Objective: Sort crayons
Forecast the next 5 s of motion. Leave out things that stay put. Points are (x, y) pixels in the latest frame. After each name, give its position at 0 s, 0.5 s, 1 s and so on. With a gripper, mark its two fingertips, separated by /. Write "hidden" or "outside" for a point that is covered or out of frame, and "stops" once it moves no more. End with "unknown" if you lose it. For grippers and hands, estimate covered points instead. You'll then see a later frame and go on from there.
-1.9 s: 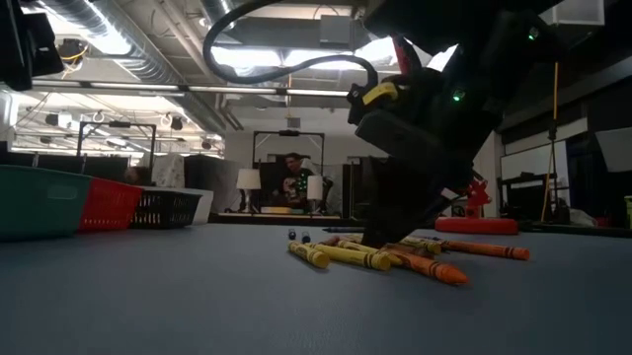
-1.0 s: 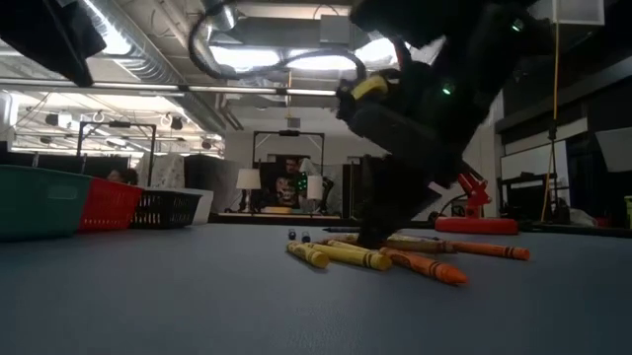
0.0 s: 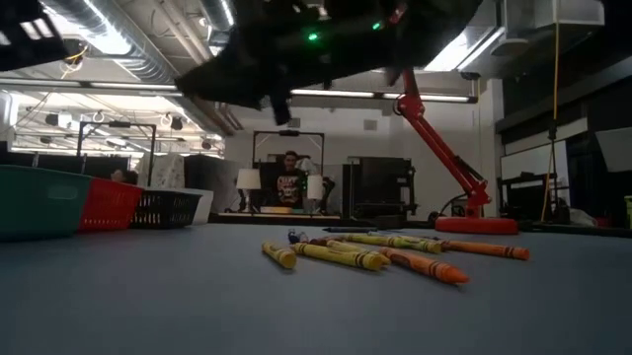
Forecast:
light orange crayon: (207, 108) (115, 97) (65, 95) (72, 112) (68, 136) (65, 156) hidden hidden hidden hidden hidden
robot's left gripper: outside outside outside outside outside outside outside (70, 1)/outside (179, 2)/outside (248, 86)/(231, 76) (293, 164)/(281, 161)
robot's right gripper: (181, 88)/(182, 90) (66, 55)/(69, 57) (40, 65)/(44, 66) (50, 72)/(53, 74) (42, 128)/(45, 129) (38, 121)/(48, 123) (41, 108)/(59, 112) (160, 135)/(167, 138) (318, 132)/(316, 134) (433, 142)/(427, 140) (497, 163)/(490, 160)

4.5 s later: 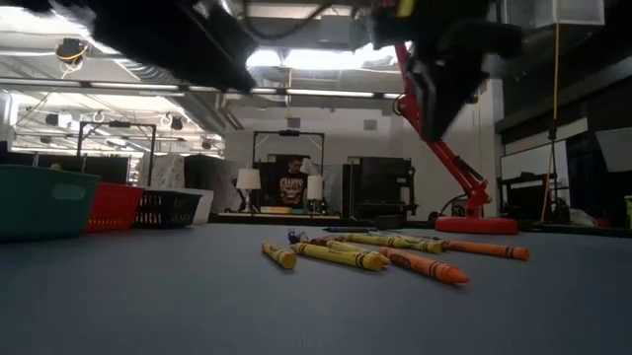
yellow crayon: (279, 254) (287, 254) (294, 253) (294, 251) (288, 249) (231, 210) (176, 117) (75, 143) hidden hidden hidden
orange crayon: (424, 265) (424, 265) (424, 265) (440, 265) (467, 264) (574, 265) stops
yellow crayon: (337, 255) (337, 255) (337, 255) (342, 254) (351, 250) (346, 251) stops
yellow crayon: (357, 252) (357, 252) (357, 252) (364, 252) (375, 250) stops
robot's left gripper: (248, 86)/(231, 76) (293, 164)/(281, 161) (280, 236)/(268, 236) (257, 259)/(244, 261) (244, 263)/(243, 263) (199, 209)/(198, 209) (153, 118)/(153, 117) (61, 137)/(61, 137) (50, 133)/(49, 134) (54, 133)/(52, 136) (73, 137)/(72, 138)
robot's right gripper: (433, 142)/(427, 140) (497, 163)/(490, 160) (515, 155)/(504, 154) (507, 153)/(496, 152) (487, 146)/(478, 147) (478, 152)/(472, 155) (541, 193)/(534, 195) (552, 223)/(552, 223) (542, 218)/(548, 222) (555, 240)/(564, 243) (573, 283)/(581, 280)

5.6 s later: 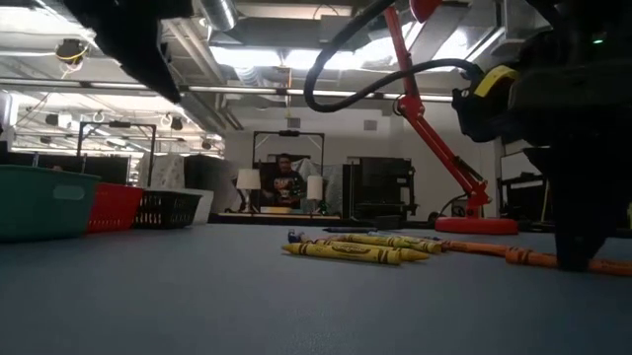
orange crayon: (576, 263) (528, 235) (335, 137) (312, 111) (293, 89) (289, 83) (285, 76) (282, 77) (229, 93) (185, 130) (170, 160)
robot's left gripper: (178, 102)/(176, 99) (176, 84)/(171, 79) (195, 68)/(188, 60) (241, 81)/(236, 71) (259, 63)/(255, 52) (266, 50)/(263, 37) (265, 45)/(265, 44) (264, 48)/(264, 46) (229, 77)/(229, 76) (182, 123)/(183, 123) (168, 156)/(168, 157)
robot's right gripper: (577, 284)/(577, 283) (497, 236)/(498, 237) (321, 129)/(322, 132) (281, 85)/(282, 88) (281, 85)/(283, 88) (268, 59)/(269, 63) (269, 61)/(270, 64) (266, 56)/(275, 75) (352, 135)/(356, 143) (356, 141)/(359, 149) (356, 142)/(359, 149)

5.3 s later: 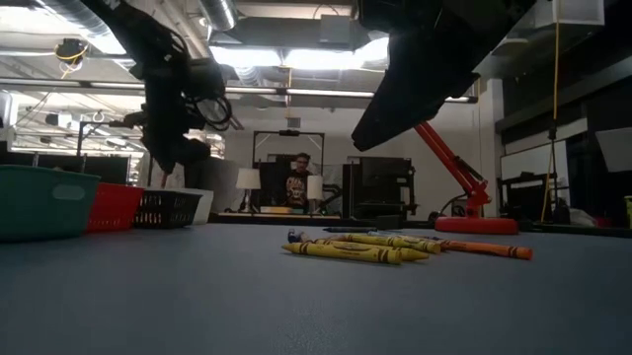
orange crayon: (480, 248) (480, 248) (480, 248) (480, 248) (480, 248) (479, 248) (444, 228) (376, 177) (306, 60) (307, 58) (305, 52)
yellow crayon: (394, 243) (394, 243) (394, 243) (394, 243) (394, 243) (383, 243) (373, 243) stops
robot's left gripper: (167, 171)/(169, 172) (166, 175)/(171, 178) (169, 177)/(174, 181) (169, 177)/(174, 181) (169, 177)/(174, 181) (185, 179)/(191, 181) (239, 166)/(244, 166) (262, 145)/(261, 138) (285, 61)/(278, 49) (308, 31)/(302, 18) (306, 34)/(301, 21)
robot's right gripper: (356, 142)/(359, 149) (390, 171)/(393, 175) (451, 200)/(460, 201) (486, 240)/(494, 237) (484, 257)/(492, 254) (487, 254)/(489, 254) (473, 246)/(474, 246) (384, 183)/(384, 184) (310, 69)/(311, 70) (307, 63)/(308, 64) (306, 59)/(307, 60)

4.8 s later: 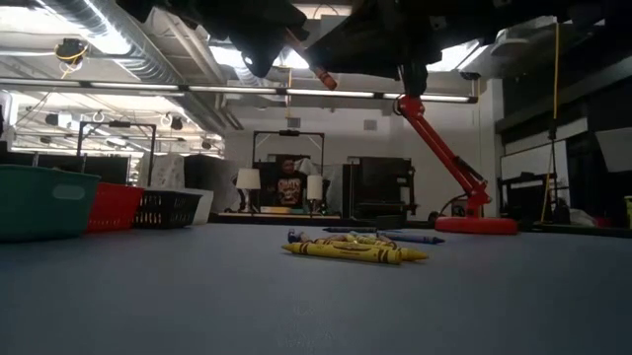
orange crayon: (307, 56) (302, 46) (302, 46) (300, 59) (298, 72) (248, 163) (210, 163) (183, 172) hidden hidden hidden
robot's left gripper: (306, 33)/(301, 21) (306, 33)/(301, 21) (304, 29)/(303, 27) (305, 30)/(304, 28) (298, 59)/(297, 57) (253, 152)/(254, 152) (213, 154)/(213, 155) (185, 163)/(186, 164) (184, 166)/(189, 168) stops
robot's right gripper: (307, 62)/(308, 64) (304, 51)/(305, 53) (304, 52)/(305, 53) (302, 48)/(307, 57) (308, 73)/(318, 87) (350, 152)/(359, 158) (352, 155)/(362, 160) (360, 165)/(369, 168) (376, 178)/(385, 177) (392, 209)/(402, 206) (411, 230)/(420, 226)

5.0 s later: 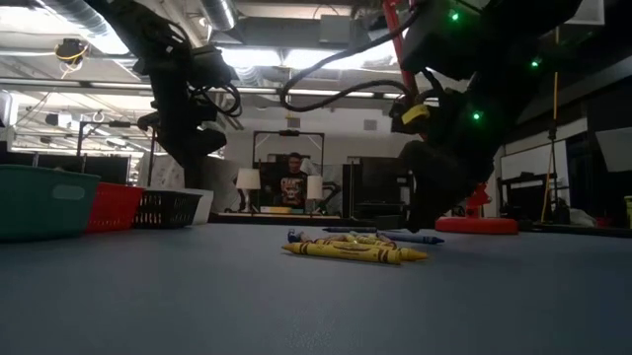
blue crayon: (407, 238) (407, 238) (407, 238) (405, 238) (391, 231) (341, 195) (288, 152) (271, 126) (266, 117) (265, 115) (244, 126)
robot's left gripper: (186, 167)/(191, 170) (186, 167)/(192, 170) (186, 170)/(191, 172) (188, 189)/(193, 191) (241, 164)/(245, 162) (247, 143)/(245, 137) (229, 127)/(223, 119) (239, 120)/(233, 112) (245, 113)/(242, 106) (244, 111)/(243, 109) (208, 117)/(207, 116)
robot's right gripper: (411, 230)/(420, 226) (417, 234)/(426, 228) (417, 250)/(425, 244) (421, 250)/(422, 249) (398, 240)/(398, 240) (352, 201)/(353, 200) (294, 154)/(295, 155) (277, 127)/(278, 129) (272, 118)/(273, 120) (272, 118)/(272, 119) (284, 137)/(288, 145)

